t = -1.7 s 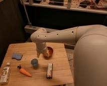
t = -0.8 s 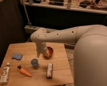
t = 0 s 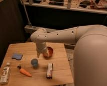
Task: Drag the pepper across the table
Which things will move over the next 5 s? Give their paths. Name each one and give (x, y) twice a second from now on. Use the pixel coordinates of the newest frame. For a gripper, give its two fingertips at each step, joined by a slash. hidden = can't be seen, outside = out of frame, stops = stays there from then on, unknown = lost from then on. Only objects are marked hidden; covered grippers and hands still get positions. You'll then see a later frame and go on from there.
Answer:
robot's right gripper: (38, 57)/(48, 56) (33, 56)/(44, 53) (24, 59)/(33, 53) (20, 66)/(28, 57) (21, 66)/(29, 57) (20, 68)/(29, 59) (17, 73)/(25, 64) (16, 76)/(23, 66) (17, 76)/(24, 66) (17, 77)/(24, 67) (17, 75)/(24, 66)

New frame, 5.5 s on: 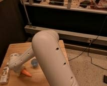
orange toy carrot: (25, 72) (25, 72) (25, 72) (25, 73) (26, 74) (26, 75) (28, 77) (29, 78) (30, 80) (31, 83) (32, 85)
robot's right gripper: (16, 76)/(23, 67) (17, 76)/(23, 68) (18, 75)/(23, 69) (19, 75)/(23, 69) (20, 77)/(24, 71) (21, 78)/(25, 72) (22, 80)/(26, 74) (23, 82)/(27, 76) (24, 84)/(29, 78) outside/(30, 81) outside/(31, 83)

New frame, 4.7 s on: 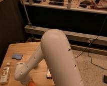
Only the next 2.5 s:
robot's right gripper: outside/(30, 82) outside/(31, 84) outside outside outside outside/(33, 79)

